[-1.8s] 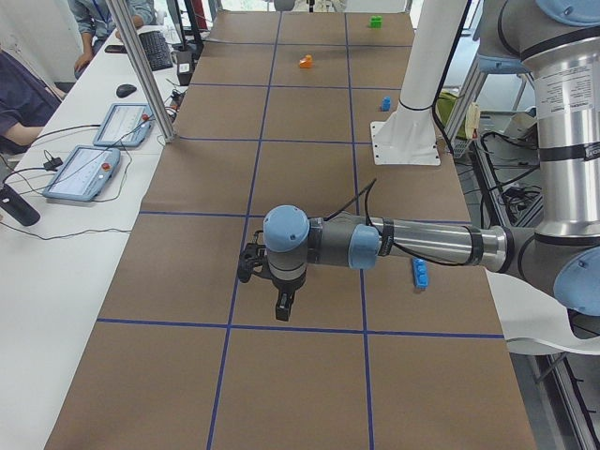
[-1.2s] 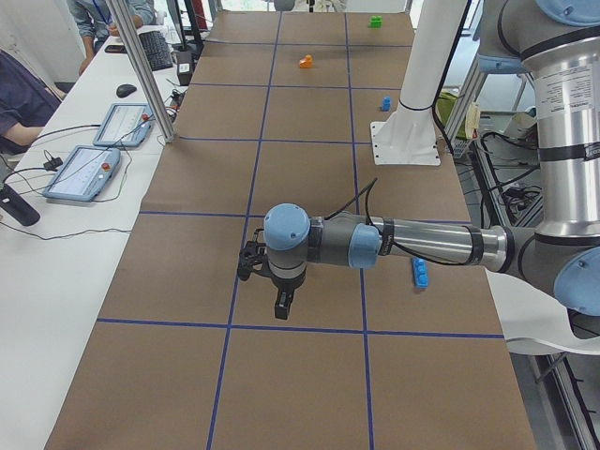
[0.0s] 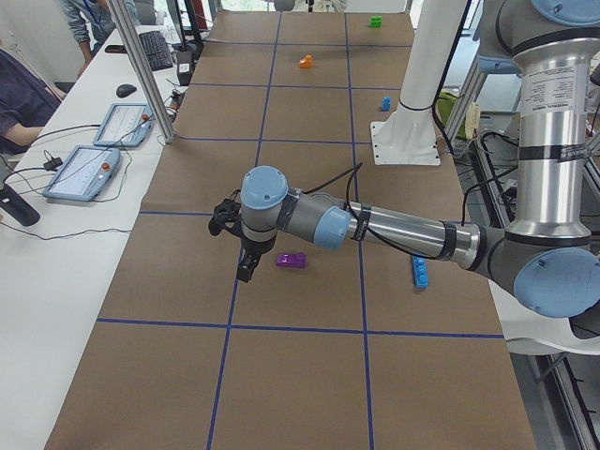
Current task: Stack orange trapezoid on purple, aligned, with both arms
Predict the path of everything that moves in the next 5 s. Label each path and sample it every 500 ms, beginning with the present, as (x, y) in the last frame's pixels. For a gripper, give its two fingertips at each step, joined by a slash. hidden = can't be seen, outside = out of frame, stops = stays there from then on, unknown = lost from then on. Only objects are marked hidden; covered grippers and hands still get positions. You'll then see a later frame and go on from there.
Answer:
purple trapezoid block: (291, 261) (291, 261) (291, 261) (291, 261) (291, 261) (292, 236) (294, 192) (297, 149) (306, 137) stops
robot's left gripper: (247, 277)/(262, 249) (262, 270)/(272, 244) (283, 270)/(288, 246) (295, 269)/(299, 246) (295, 269)/(298, 256) (294, 258)/(296, 250) (288, 202)/(290, 195) (303, 152)/(303, 146) (311, 140)/(312, 134) stops

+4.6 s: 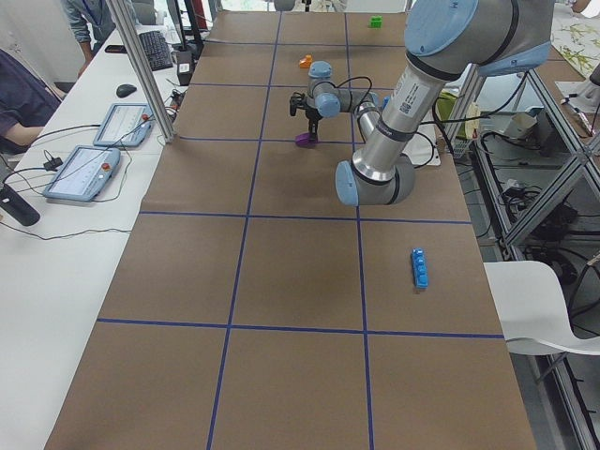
robot's left gripper: (311, 142)/(311, 137) (311, 140)/(311, 134) (311, 140)/(311, 135) (311, 141)/(311, 135) (309, 140)/(310, 127) (299, 138)/(305, 122) (276, 171)/(289, 154) (258, 200)/(276, 181) stops
robot's right gripper: (306, 11)/(303, 3) (306, 11)/(303, 3) (306, 11)/(302, 3) (306, 11)/(302, 3) (306, 11)/(302, 3) (305, 11)/(302, 4) (300, 19)/(300, 13) (301, 42)/(301, 34) (301, 56)/(302, 48) (303, 60)/(303, 53) (304, 63)/(304, 57)

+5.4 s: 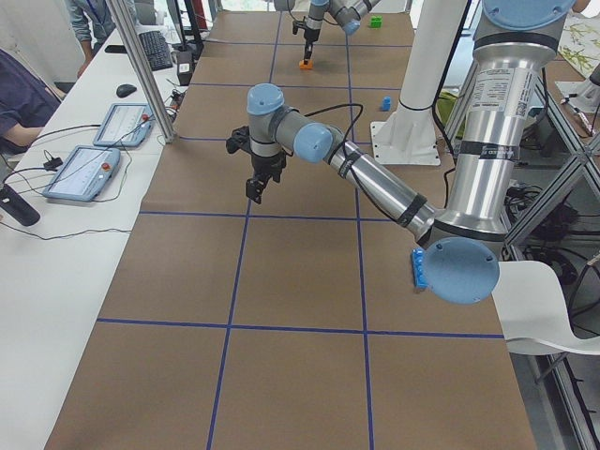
orange trapezoid block: (306, 64) (297, 69) (288, 74) (294, 90) (304, 110) (308, 119) (310, 126) stops
robot's left gripper: (258, 202)/(276, 183) (259, 208)/(277, 188) (257, 235)/(272, 212) (242, 268)/(261, 242) stops
robot's right gripper: (303, 64)/(303, 61) (297, 66)/(297, 63) (283, 73)/(283, 70) (289, 88)/(290, 85) (301, 111)/(302, 107) (302, 122)/(304, 118) (305, 126)/(308, 122) stops

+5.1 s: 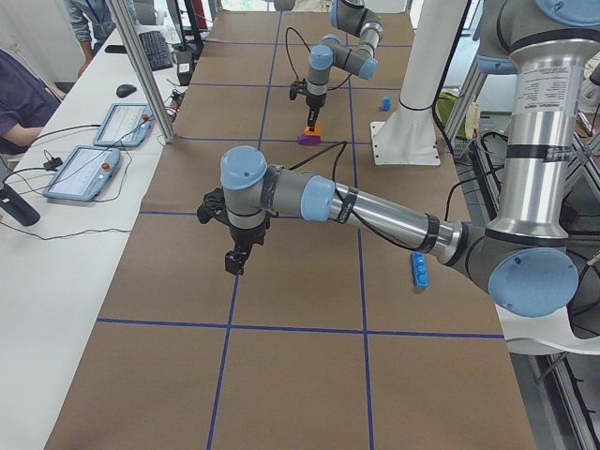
robot's left gripper: (240, 272)/(259, 245) (240, 272)/(259, 245) (240, 272)/(259, 245) (240, 272)/(259, 245) (240, 272)/(259, 245) (247, 283)/(265, 255) (251, 298)/(267, 269) (259, 313)/(273, 282) (263, 318)/(276, 286) (270, 327)/(283, 295) (271, 326)/(283, 294)
robot's right gripper: (309, 130)/(310, 125) (310, 131)/(311, 126) (311, 132)/(311, 127) (312, 133)/(313, 126) (311, 132)/(313, 119) (295, 107)/(298, 95) (277, 63)/(278, 52) (281, 28)/(278, 17) (301, 7)/outside (307, 7)/outside (307, 9)/outside

